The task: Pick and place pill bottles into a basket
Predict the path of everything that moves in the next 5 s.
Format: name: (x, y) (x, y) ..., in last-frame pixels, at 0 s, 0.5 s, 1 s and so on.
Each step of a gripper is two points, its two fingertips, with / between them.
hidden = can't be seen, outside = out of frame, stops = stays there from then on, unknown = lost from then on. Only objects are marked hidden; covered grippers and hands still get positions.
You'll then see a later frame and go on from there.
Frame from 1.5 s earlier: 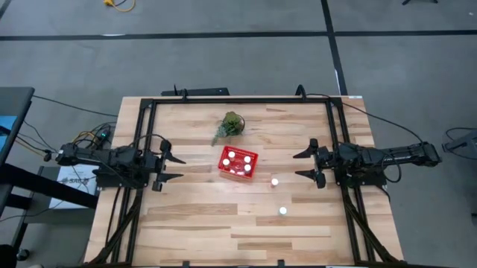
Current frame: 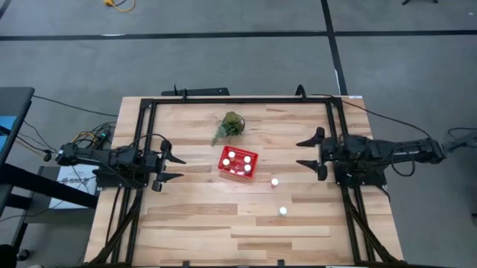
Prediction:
pink pill bottle with white cap: (274, 183) (274, 183) (274, 183) (274, 183) (273, 182) (273, 182) (260, 172) (243, 160) stops
robot's right gripper: (296, 161)/(296, 145) (288, 177)/(286, 161) (282, 190)/(278, 175) (275, 186)/(273, 172) (274, 186)/(272, 176) (271, 183)/(270, 177) (255, 169)/(253, 163) (241, 163)/(240, 157) (237, 162)/(236, 157) (239, 155)/(238, 149) (239, 156)/(238, 151)

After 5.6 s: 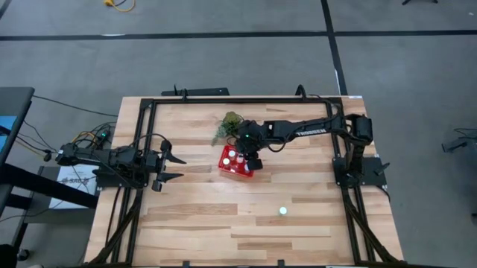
robot's right gripper: (240, 157)/(238, 150) (238, 157)/(236, 150) (257, 168)/(254, 159) (282, 198)/(278, 185) (286, 213)/(282, 199) (282, 219)/(279, 206) (285, 215)/(283, 205) (284, 214)/(283, 208) (278, 212)/(277, 206) (259, 179)/(259, 173) (246, 169)/(245, 164)

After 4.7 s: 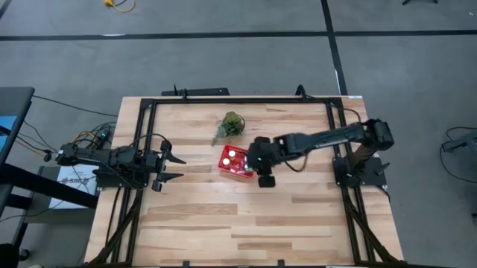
robot's right gripper: (254, 171)/(254, 165) (242, 169)/(241, 164) (239, 165)/(238, 160) (236, 167)/(234, 158) (237, 181)/(233, 173) (259, 185)/(255, 178) (291, 179)/(286, 172) (308, 180)/(303, 172) (314, 180)/(310, 173) (317, 181)/(312, 174) (306, 179)/(302, 171)

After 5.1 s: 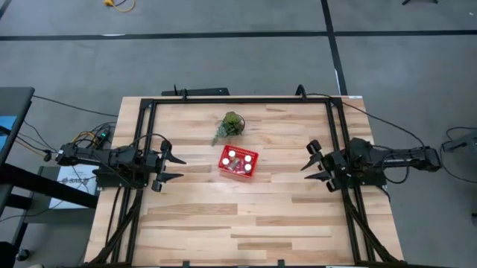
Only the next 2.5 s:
robot's right gripper: (305, 177)/(301, 170) (296, 167)/(294, 161) stops

